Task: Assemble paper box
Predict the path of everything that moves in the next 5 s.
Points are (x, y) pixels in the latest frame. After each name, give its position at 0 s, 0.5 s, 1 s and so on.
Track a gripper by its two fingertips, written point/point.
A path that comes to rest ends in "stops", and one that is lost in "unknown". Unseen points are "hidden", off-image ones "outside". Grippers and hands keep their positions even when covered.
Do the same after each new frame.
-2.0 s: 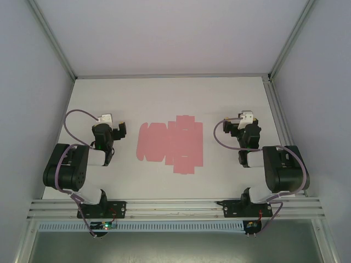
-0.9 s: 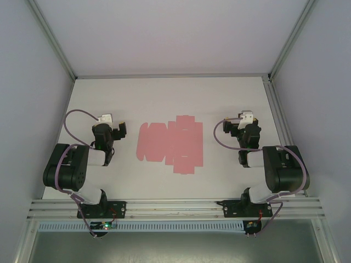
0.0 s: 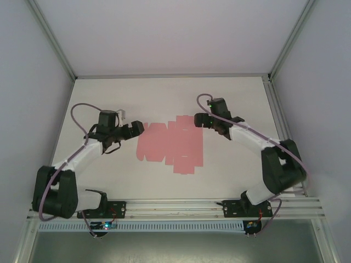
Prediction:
pink paper box blank: (173, 144) (173, 144) (175, 144) (176, 145) (178, 144) (177, 139) (177, 134) (174, 117) (174, 114) (175, 111) (179, 109)
robot's left gripper: (127, 132)/(142, 127) (135, 138)/(148, 133) (137, 140)/(148, 136) (142, 141)/(153, 137) (147, 139)/(155, 134) (162, 130)/(164, 129) (159, 130)/(159, 130) (149, 121)/(149, 121) (148, 124)/(149, 124) (148, 115)/(148, 116) (159, 116)/(159, 116)
robot's right gripper: (198, 117)/(214, 117) (193, 128)/(205, 129) (194, 129)/(204, 129) (194, 129)/(202, 130) (195, 127)/(203, 129) (191, 124)/(199, 125) (201, 126)/(210, 129) (207, 122)/(212, 116) (207, 109)/(209, 106) (199, 105)/(199, 105) (207, 103)/(207, 102)

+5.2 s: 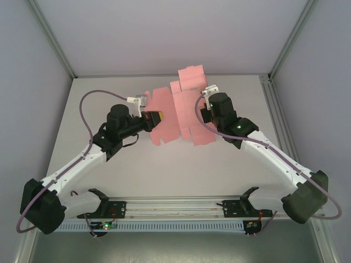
pink paper box blank: (182, 109) (175, 118) (174, 118) (177, 130) (181, 138) (179, 138) (177, 136) (173, 133) (172, 132) stops
robot's left gripper: (162, 114)/(163, 114) (162, 119)/(164, 119) (139, 135)/(155, 130) (129, 129)/(147, 129) (149, 108)/(161, 117) (158, 113)/(164, 121) (160, 113)/(163, 115) (158, 104)/(164, 108) (159, 103)/(164, 107) (161, 105)/(161, 106) (164, 103)/(164, 103)
robot's right gripper: (208, 101)/(208, 101) (189, 109)/(189, 109) (185, 105)/(186, 105) (182, 112)/(182, 112) (179, 115)/(179, 115) (179, 118)/(179, 118) (177, 115)/(177, 115) (175, 111)/(175, 111) stops

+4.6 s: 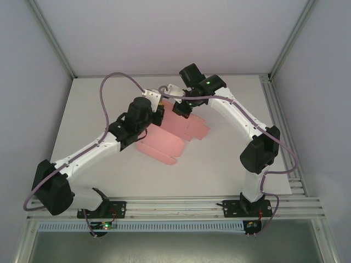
robot's left gripper: (161, 104)/(162, 104) (162, 103)/(162, 103) (157, 105)/(157, 105) (114, 113)/(135, 109) (134, 128)/(150, 131) (145, 119)/(156, 127) (148, 120)/(156, 127) (145, 118)/(152, 125) (150, 122)/(151, 123) (150, 122)/(151, 122) (153, 121)/(154, 121)
robot's right gripper: (173, 109)/(174, 109) (174, 108)/(175, 108) (177, 113)/(177, 113) (184, 121)/(184, 120) (183, 117)/(183, 117) (186, 113)/(186, 112) (186, 114)/(186, 113) (186, 115)/(186, 115) (185, 111)/(185, 111) (174, 115)/(175, 115) (176, 114)/(176, 114)

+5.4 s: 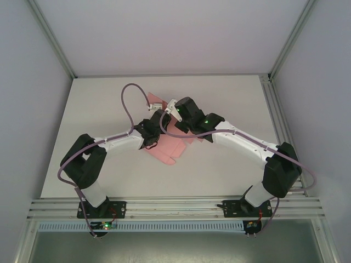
pink paper box blank: (171, 131) (177, 139) (175, 142) (176, 143) (178, 145) (180, 146) (178, 147) (175, 148) (176, 149) (179, 152) (182, 154)
robot's left gripper: (158, 119)/(159, 119) (134, 118)/(155, 119) (118, 125)/(136, 121) (141, 121)/(154, 125) (150, 124)/(153, 125) (161, 129)/(163, 130) (161, 126)/(161, 126) (156, 127)/(162, 128) (120, 121)/(140, 117) (146, 136)/(158, 139) (156, 139)/(165, 144)
robot's right gripper: (180, 114)/(180, 114) (182, 123)/(182, 122) (180, 123)/(180, 123) (181, 122)/(181, 121) (183, 122)/(183, 121) (182, 121)/(182, 121) (185, 121)/(185, 121) (185, 123)/(185, 123) (184, 127)/(184, 126) (185, 126)/(185, 126) (187, 132)/(187, 132)

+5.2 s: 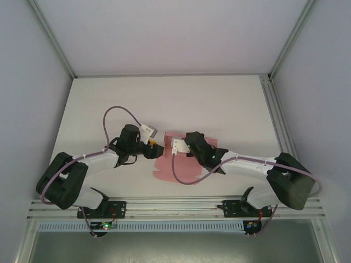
pink paper box blank: (183, 155) (183, 157) (183, 161) (184, 164) (184, 165) (185, 162) (187, 158) (186, 154) (186, 152) (185, 152) (180, 141)
robot's left gripper: (157, 143)/(165, 148) (163, 143)/(170, 150) (163, 148)/(169, 153) (167, 149)/(171, 154) (171, 145)/(175, 151) (177, 143)/(181, 147) (183, 137)/(184, 138) (183, 134)/(184, 134) (182, 132)/(183, 132) (181, 133)/(182, 133) (166, 126)/(166, 126)
robot's right gripper: (187, 135)/(187, 135) (188, 138)/(188, 138) (189, 144)/(189, 144) (194, 148)/(194, 148) (196, 148)/(196, 148) (196, 147)/(196, 147) (200, 145)/(200, 145) (199, 143)/(199, 143) (198, 140)/(199, 140) (198, 140)/(199, 139) (194, 134)/(211, 116)

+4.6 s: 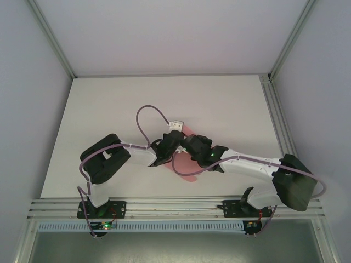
pink paper box blank: (185, 152) (178, 137) (173, 136) (171, 137) (171, 139) (173, 133) (169, 124) (169, 125) (170, 128) stops
robot's left gripper: (180, 132)/(181, 133) (164, 122)/(165, 122) (155, 117)/(156, 117) (153, 119)/(154, 119) (155, 122)/(156, 122) (157, 121)/(157, 121) (148, 113)/(148, 113) (150, 115)/(151, 115) (155, 119)/(156, 119) (154, 119)/(154, 119) (150, 118)/(150, 118)
robot's right gripper: (197, 143)/(199, 138) (201, 131)/(221, 114) (208, 106)/(231, 94) (193, 118)/(211, 104) (185, 124)/(200, 109) (183, 111)/(204, 101) (210, 118)/(230, 111) (201, 119)/(219, 113) (188, 117)/(205, 109) (184, 114)/(204, 107) (223, 107)/(246, 102)

